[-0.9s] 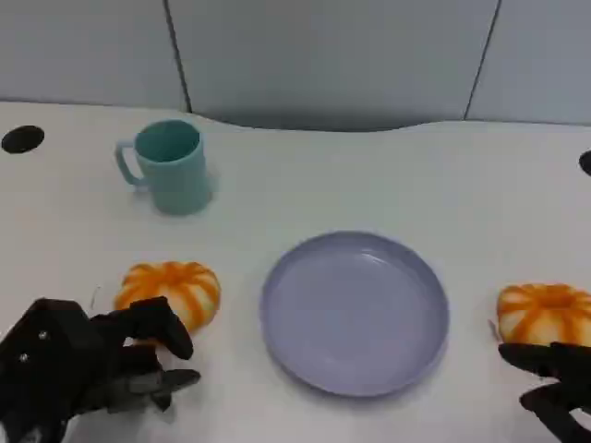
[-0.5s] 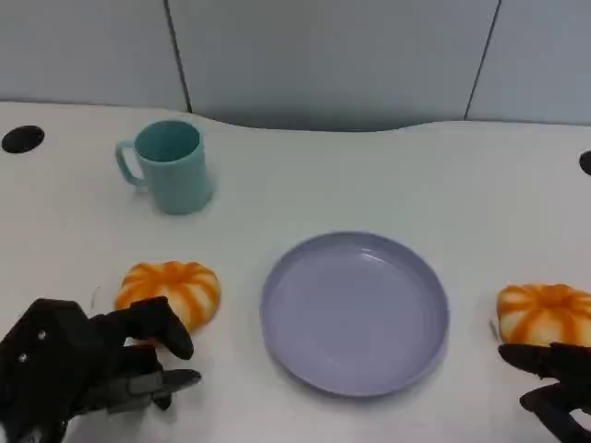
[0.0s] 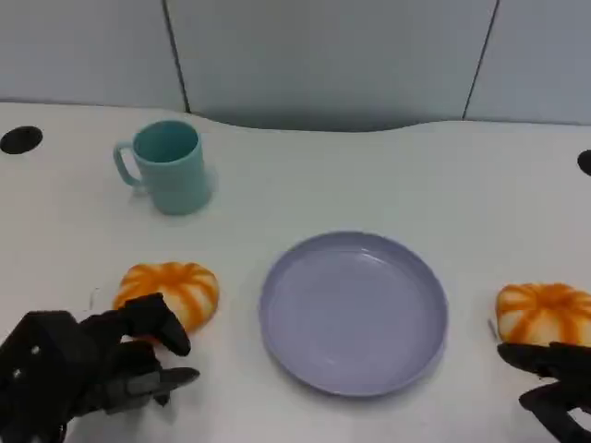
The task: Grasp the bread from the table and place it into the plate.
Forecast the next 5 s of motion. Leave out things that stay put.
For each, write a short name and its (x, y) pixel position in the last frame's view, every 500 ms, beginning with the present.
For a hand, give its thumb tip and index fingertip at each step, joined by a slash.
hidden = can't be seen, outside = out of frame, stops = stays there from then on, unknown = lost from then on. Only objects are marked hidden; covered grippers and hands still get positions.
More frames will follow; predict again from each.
orange-striped round bread: (167, 303) (167, 303) (167, 303) (167, 303) (167, 303) (166, 302) (163, 299) (161, 298) (157, 298) (154, 297) (147, 296)
left robot hand: (199, 373)/(186, 353) (192, 353)/(198, 323) (188, 346)/(198, 294) (184, 339)/(198, 264) (182, 334)/(198, 241) (189, 334)/(199, 242) (185, 332)/(195, 251) (181, 333)/(196, 254) (170, 339)/(196, 257) (163, 342)/(195, 259) (165, 339)/(186, 259)
right robot hand: (520, 399)/(498, 348) (513, 401)/(492, 352) (510, 400)/(489, 350) (508, 398)/(486, 348) (505, 398)/(484, 348) (507, 402)/(485, 350) (509, 403)/(487, 350) (514, 400)/(493, 349) (516, 399)/(495, 348) stops

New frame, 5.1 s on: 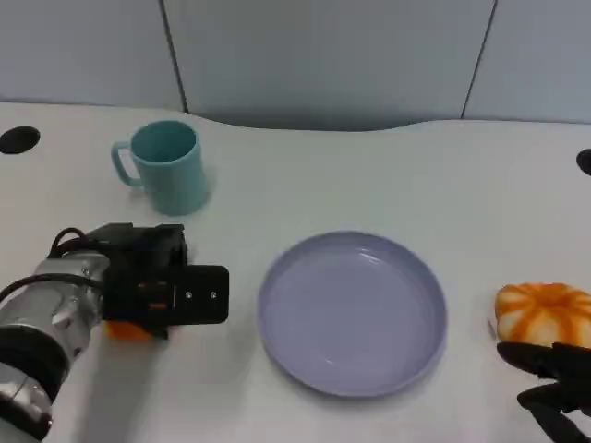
orange-striped round bread: (146, 296) (152, 295) (187, 257) (223, 218) (326, 262) (340, 300) (341, 316) (344, 325) stops
left robot hand: (166, 338)/(184, 258) (166, 332)/(182, 258) (205, 287)/(215, 216) (245, 241)/(248, 174) (339, 292)/(360, 228) (343, 332)/(382, 277) (335, 337)/(403, 265) (317, 331)/(400, 237) (261, 318)/(316, 203) (215, 340)/(233, 259) (192, 365)/(182, 344)
right robot hand: (518, 398)/(498, 347) (518, 396)/(498, 346) (513, 394)/(493, 345) (508, 392)/(488, 343) (502, 391)/(480, 344) (493, 396)/(472, 349) (491, 397)/(470, 350) (493, 397)/(473, 350) (503, 397)/(483, 350) (511, 394)/(491, 346) (517, 394)/(497, 346)

